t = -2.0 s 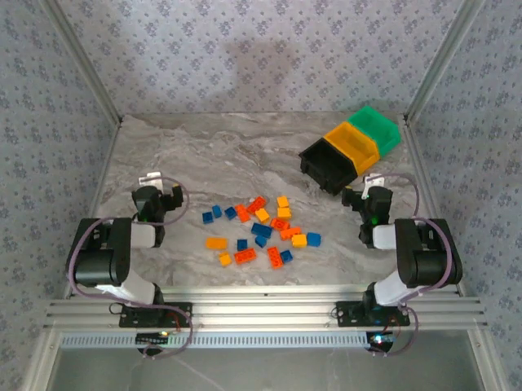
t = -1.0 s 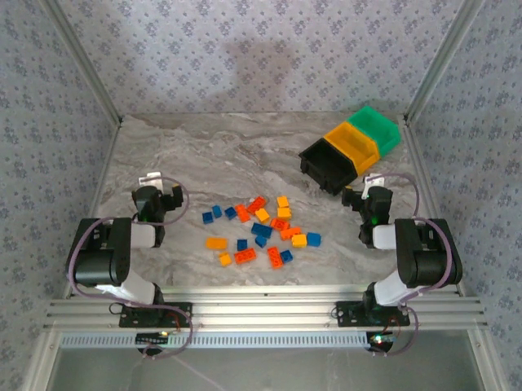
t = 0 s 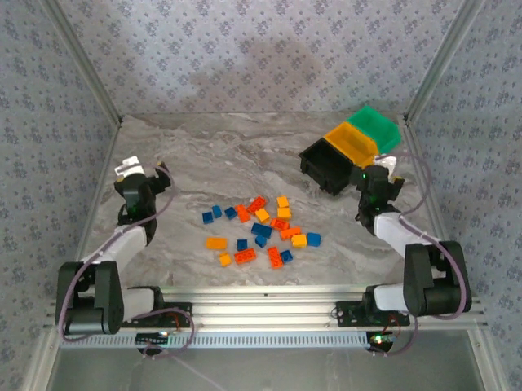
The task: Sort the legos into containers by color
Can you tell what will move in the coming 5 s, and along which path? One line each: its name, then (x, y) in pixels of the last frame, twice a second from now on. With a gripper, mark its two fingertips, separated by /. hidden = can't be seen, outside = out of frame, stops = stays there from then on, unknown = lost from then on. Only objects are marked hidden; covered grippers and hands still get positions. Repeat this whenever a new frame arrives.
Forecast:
black bin: (328, 166) (328, 166) (324, 166) (305, 164) (293, 163) (286, 161) (276, 158) (237, 168) (227, 176) (231, 171) (226, 170)
yellow bin: (352, 147) (352, 147) (349, 148) (335, 153) (326, 155) (320, 157) (311, 161) (273, 165) (264, 174) (266, 170) (262, 170)
green bin: (375, 130) (375, 130) (373, 132) (366, 142) (359, 147) (355, 154) (348, 163) (310, 163) (300, 171) (303, 169) (299, 168)
robot's left gripper: (129, 177)/(156, 165) (139, 186)/(153, 162) (168, 187)/(183, 167) (172, 190)/(188, 170) (172, 192)/(187, 172) (173, 191)/(188, 172) (172, 193)/(188, 174) (170, 198)/(186, 179) stops
robot's right gripper: (363, 168)/(392, 177) (353, 144)/(376, 156) (330, 146)/(351, 153) (319, 150)/(330, 153) (302, 157)/(314, 161) (302, 159)/(314, 163) (289, 161)/(294, 162) (251, 171)/(256, 171) (242, 178)/(248, 178) (246, 174)/(251, 174) (233, 169)/(248, 171)

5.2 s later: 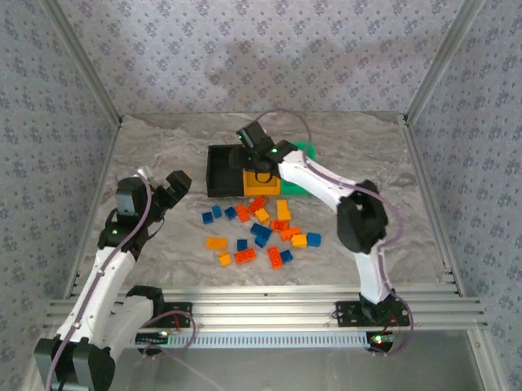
small yellow brick: (281, 205) (281, 205) (282, 205) (283, 203) (289, 183) (293, 169) hidden (295, 165) stops
robot's left gripper: (170, 195)/(186, 177) (172, 209)/(189, 191) (172, 212)/(189, 194) (172, 212)/(189, 194) (171, 217)/(189, 198) (180, 221)/(199, 207) (198, 233)/(225, 229) (203, 241)/(229, 243) (209, 241)/(227, 243) (232, 206)/(249, 208) (284, 158)/(301, 160)
robot's right gripper: (236, 160)/(253, 162) (272, 199)/(290, 200) (277, 204)/(291, 205) (279, 195)/(287, 195) (289, 160)/(300, 162) (288, 155)/(304, 158) (289, 186)/(305, 189) (296, 181)/(312, 185) (300, 180)/(316, 185) (311, 189)/(326, 195) (315, 201)/(330, 207)

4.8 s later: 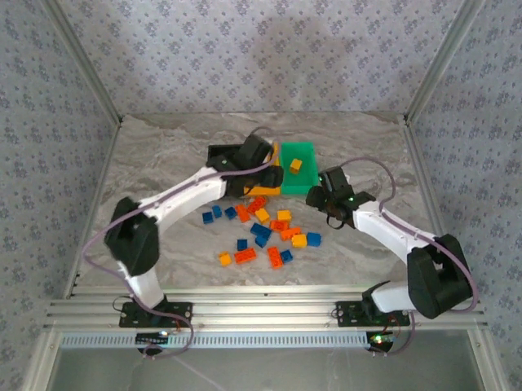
long yellow brick: hidden (300, 171) (296, 179) (294, 182) stops
rounded blue brick: (313, 239) (313, 239) (313, 239) (313, 239) (315, 242) (274, 282) (238, 305) hidden hidden hidden hidden
small yellow brick: (299, 240) (299, 240) (299, 240) (299, 240) (300, 242) (288, 243) hidden (280, 243) stops
robot's left gripper: (260, 174)/(277, 176) (292, 153)/(308, 155) (293, 144)/(319, 145) (256, 180)/(283, 185) (215, 209)/(242, 210) (201, 212)/(230, 210) (189, 221)/(218, 218) (170, 216)/(201, 212) (159, 221)/(190, 216) stops
robot's right gripper: (313, 197)/(328, 203) (315, 201)/(330, 208) (314, 204)/(330, 210) (306, 225)/(322, 229) (307, 233)/(322, 237) (318, 237)/(326, 239) (294, 240)/(312, 239) (245, 282)/(261, 268) (222, 309)/(235, 290) (220, 317)/(233, 293) (226, 309)/(232, 298)

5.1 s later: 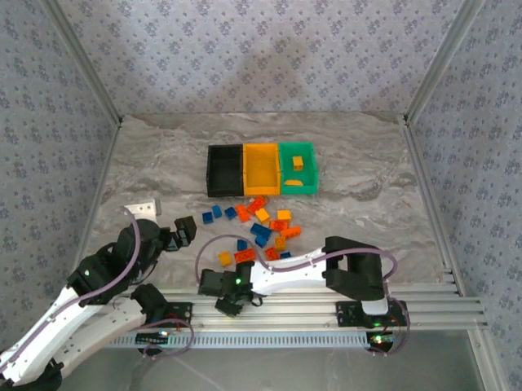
small blue brick: (286, 258) (286, 258) (286, 258) (286, 258) (286, 258) (289, 261) (299, 272) (303, 280) hidden hidden hidden
robot's left gripper: (159, 222)/(190, 218) (164, 223)/(194, 219) (174, 225)/(204, 221) (182, 223)/(211, 218) (182, 222)/(210, 217) (183, 224)/(211, 219) (182, 225)/(210, 219) stops
robot's right gripper: (227, 306)/(232, 297) (240, 225)/(248, 219) (253, 160)/(262, 159) (251, 158)/(270, 159) (278, 243)/(297, 238) (284, 252)/(297, 249) (302, 255)/(317, 254) (290, 275)/(311, 270) (302, 281)/(311, 279) (279, 213)/(288, 212) (257, 162)/(271, 163)

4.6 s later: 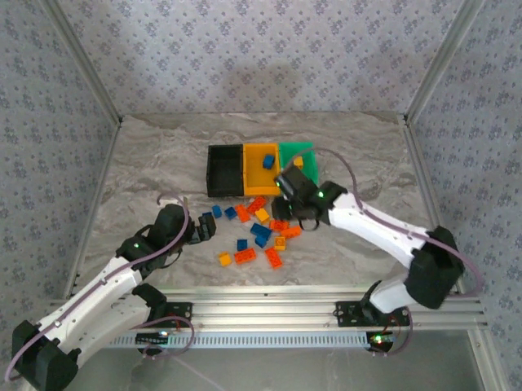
small yellow brick: (225, 259) (225, 259) (225, 259) (225, 259) hidden hidden hidden hidden (302, 170) (298, 173) (298, 173)
robot's left gripper: (181, 227)/(209, 221) (179, 228)/(207, 221) (192, 232)/(218, 228) (218, 248)/(237, 249) (211, 258)/(229, 258) (211, 259)/(225, 258) (218, 246)/(227, 246) (281, 172)/(289, 173) (297, 159)/(313, 161) (280, 161)/(307, 165) (205, 217)/(232, 218)
robot's right gripper: (278, 211)/(287, 210) (257, 162)/(272, 163) (260, 164)/(279, 164) (273, 193)/(293, 194) (277, 191)/(297, 192) (279, 191)/(299, 192) (288, 192)/(308, 194) (306, 203)/(326, 208) (311, 207)/(332, 213) (299, 214)/(320, 218) (244, 238)/(264, 232)

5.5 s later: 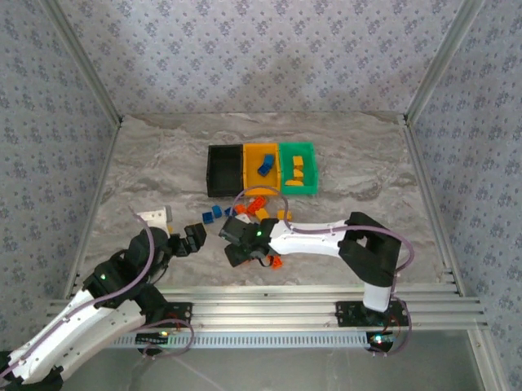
long orange brick: (245, 256) hidden hidden hidden hidden (220, 179) stops
long orange brick: (273, 258) (274, 261) (280, 264) (281, 265) (281, 265) (281, 265) (281, 265) (281, 265) hidden hidden (225, 176)
robot's left gripper: (173, 228)/(201, 224) (172, 228)/(200, 224) (170, 230)/(198, 225) (170, 231)/(198, 226) (172, 232)/(200, 227) (176, 230)/(205, 226) (177, 234)/(205, 229) (176, 236)/(203, 230) (177, 236)/(204, 231) (177, 236)/(204, 230) (186, 237)/(213, 233)
robot's right gripper: (235, 255)/(256, 245) (235, 263)/(255, 251) (236, 257)/(254, 247) (210, 171)/(229, 166) (212, 164)/(233, 161) (222, 170)/(247, 166) (272, 253)/(296, 247) (275, 265)/(290, 260) (260, 250)/(269, 246) (221, 172)/(231, 170) (213, 158)/(234, 157)

